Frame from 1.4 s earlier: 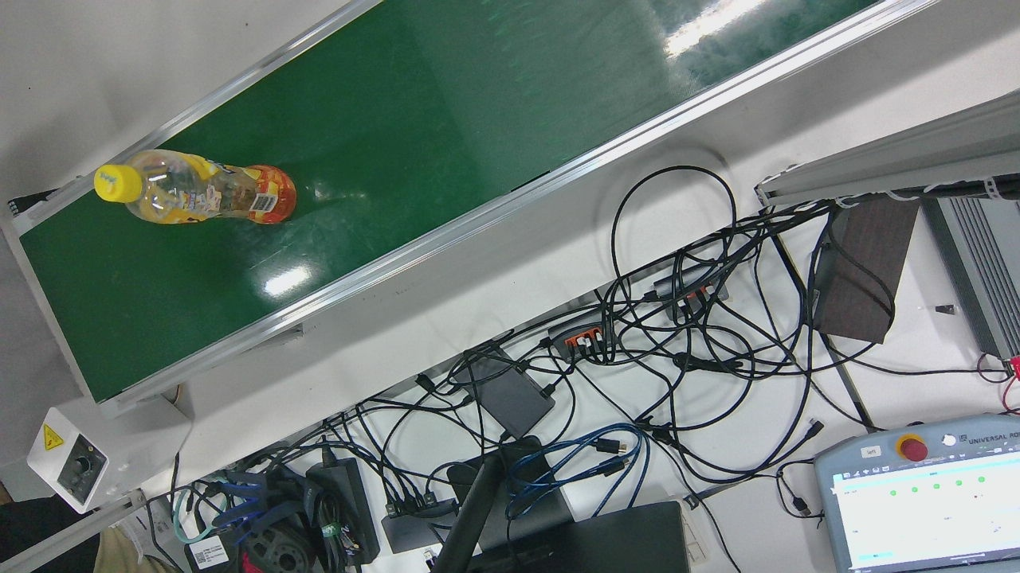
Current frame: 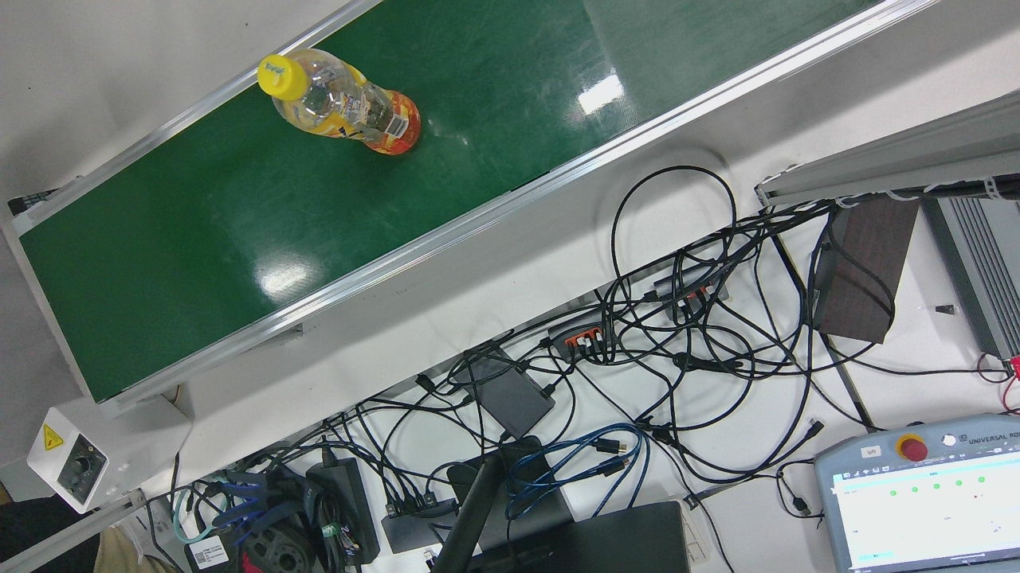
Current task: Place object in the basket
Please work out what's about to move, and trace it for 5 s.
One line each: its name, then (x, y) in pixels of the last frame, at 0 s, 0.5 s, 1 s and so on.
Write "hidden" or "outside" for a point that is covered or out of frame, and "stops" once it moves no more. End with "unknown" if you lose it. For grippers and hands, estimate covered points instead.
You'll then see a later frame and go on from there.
plastic bottle with yellow cap: (339, 102) (403, 70) (467, 39) (532, 13) (599, 5) hidden hidden hidden hidden hidden hidden

